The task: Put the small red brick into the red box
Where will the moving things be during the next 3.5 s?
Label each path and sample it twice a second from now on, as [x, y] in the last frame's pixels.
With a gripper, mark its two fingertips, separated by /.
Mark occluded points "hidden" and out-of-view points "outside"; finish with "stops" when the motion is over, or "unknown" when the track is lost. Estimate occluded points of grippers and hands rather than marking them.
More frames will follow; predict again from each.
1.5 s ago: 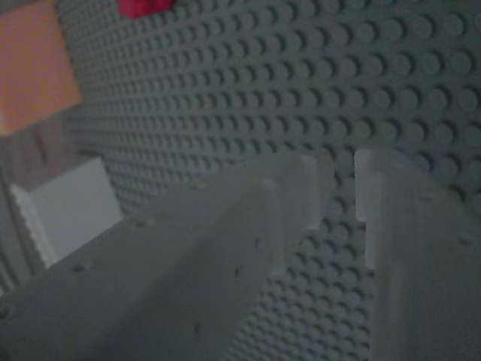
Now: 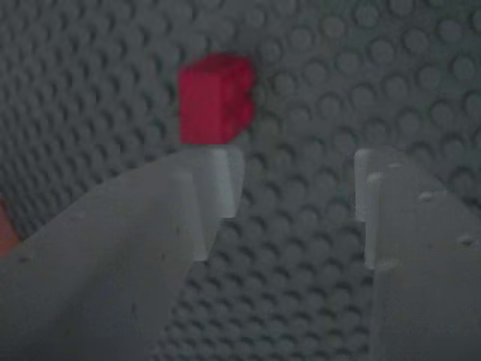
small red brick: [216, 99] [265, 140] [306, 177] [312, 194] [337, 173] [368, 142] hidden hidden
robot gripper: [240, 174]/[358, 180] [248, 175]/[358, 180] [257, 175]/[358, 180] [271, 177]/[358, 180] [252, 175]/[358, 180] [225, 172]/[358, 180] [259, 174]/[358, 180] [309, 178]/[358, 180]

